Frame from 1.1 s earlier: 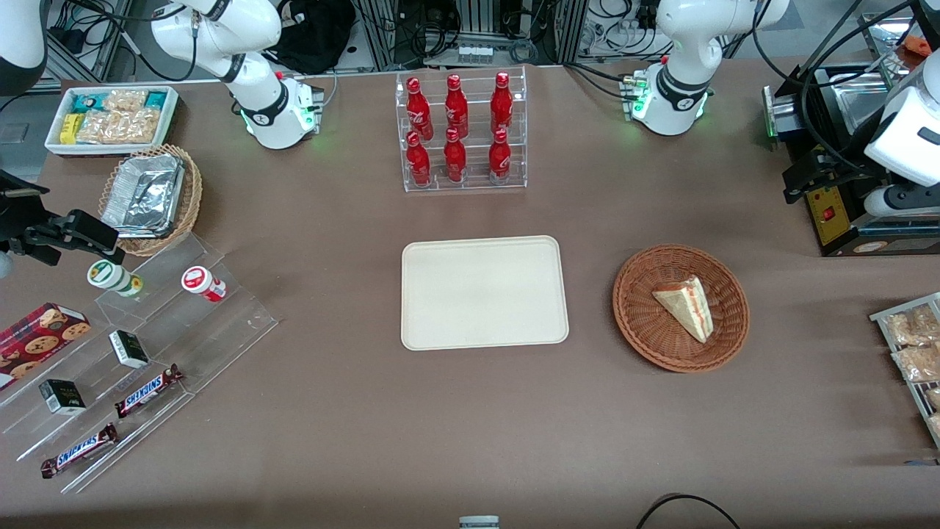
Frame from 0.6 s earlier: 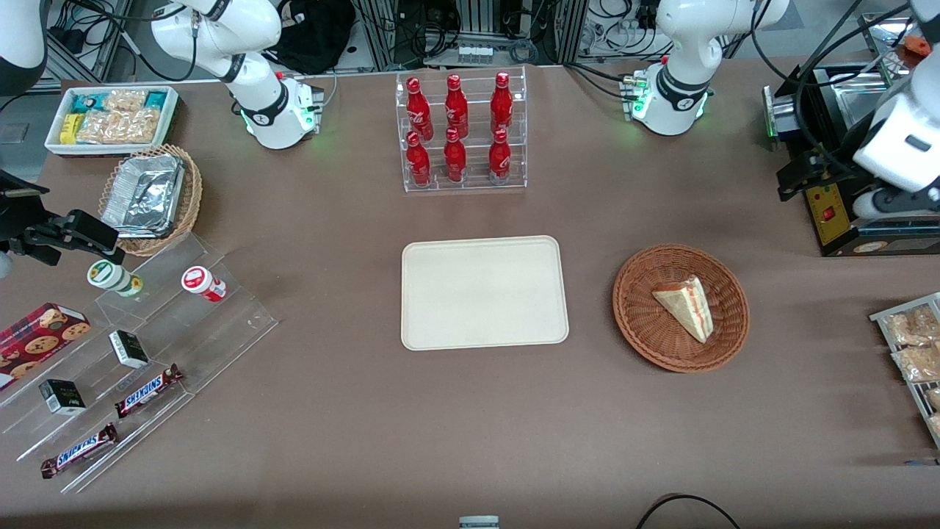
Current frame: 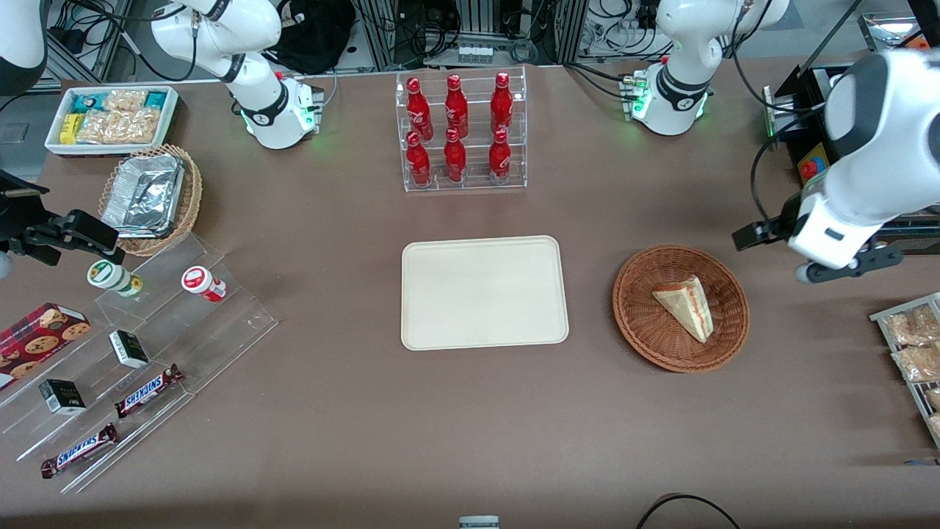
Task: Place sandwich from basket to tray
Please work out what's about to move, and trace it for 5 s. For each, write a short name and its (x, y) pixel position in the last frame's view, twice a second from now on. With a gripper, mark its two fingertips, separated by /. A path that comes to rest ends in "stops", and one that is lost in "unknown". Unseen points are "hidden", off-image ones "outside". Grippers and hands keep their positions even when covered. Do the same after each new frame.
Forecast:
triangular sandwich: (686, 307) (686, 307) (686, 307) (686, 307) (687, 311) (689, 311) (640, 294) (557, 283) (505, 280) (487, 283) (486, 288)
gripper: (739, 246)/(789, 233) (708, 285)/(739, 256) (684, 293)/(711, 266) (675, 300)/(701, 274) (674, 307)/(692, 289) (685, 305)/(691, 299) (648, 278)/(655, 273) (536, 251)/(542, 250) (497, 256)/(503, 255) (485, 266)/(491, 265) (482, 274)/(492, 273)

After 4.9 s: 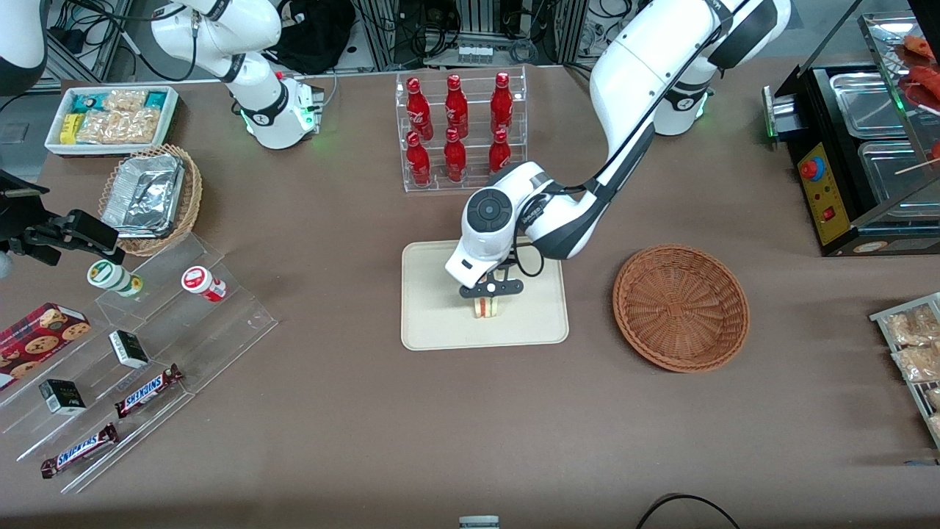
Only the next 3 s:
gripper: (482, 272)/(488, 271) (470, 277)/(500, 274) (496, 261)/(541, 249) (634, 221)/(688, 202) (739, 191)/(800, 178) (774, 176)/(836, 166) (783, 183)/(847, 174)

